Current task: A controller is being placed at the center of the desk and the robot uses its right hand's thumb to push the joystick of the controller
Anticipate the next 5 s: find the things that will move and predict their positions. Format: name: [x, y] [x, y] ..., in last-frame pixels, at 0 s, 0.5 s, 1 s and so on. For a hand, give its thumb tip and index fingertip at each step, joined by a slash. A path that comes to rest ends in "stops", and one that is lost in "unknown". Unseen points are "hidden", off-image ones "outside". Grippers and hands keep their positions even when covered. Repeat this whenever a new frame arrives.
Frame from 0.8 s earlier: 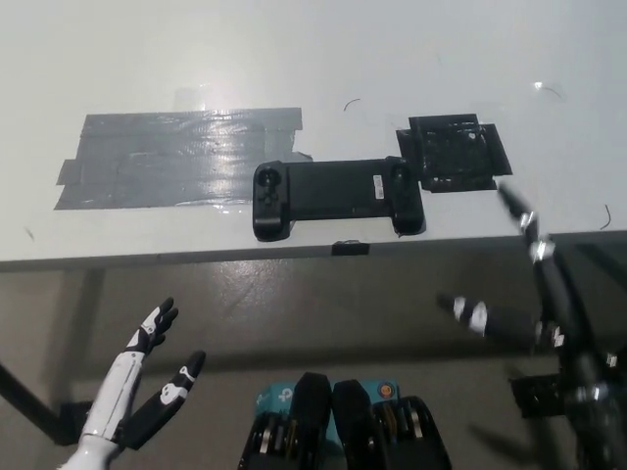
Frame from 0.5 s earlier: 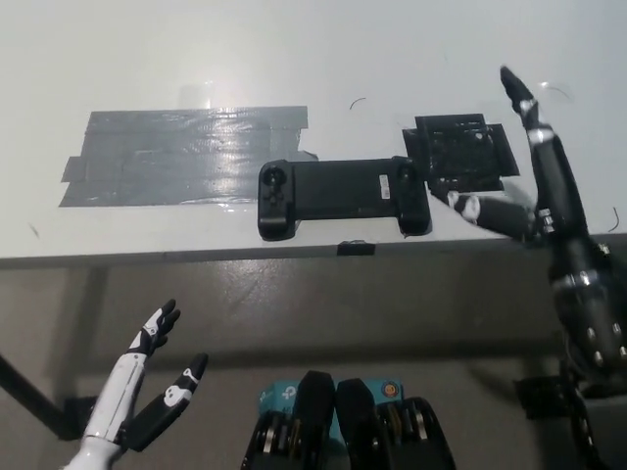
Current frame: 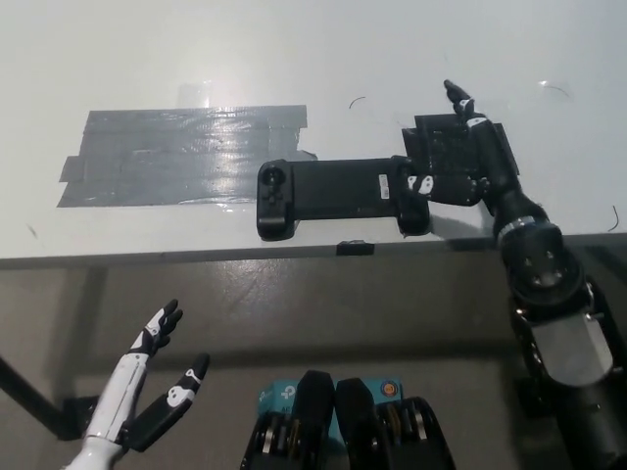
left robot hand: [205, 357]/[174, 302] [203, 353]/[173, 297] [201, 349]/[172, 294] [200, 348]/[170, 293] [200, 346]/[171, 291] [201, 339]/[171, 284] [200, 334]/[171, 280] [200, 333]/[170, 278] [201, 334]/[171, 280] [202, 324]/[173, 269] [203, 317]/[174, 261]
right robot hand: [397, 180]/[448, 82] [391, 172]/[439, 80] [388, 170]/[433, 83] [387, 175]/[436, 96] [386, 174]/[440, 103] [399, 165]/[453, 106] [404, 163]/[462, 104] [413, 144]/[470, 59] [410, 92]/[494, 0] [409, 227]/[478, 120] [408, 340]/[462, 220]

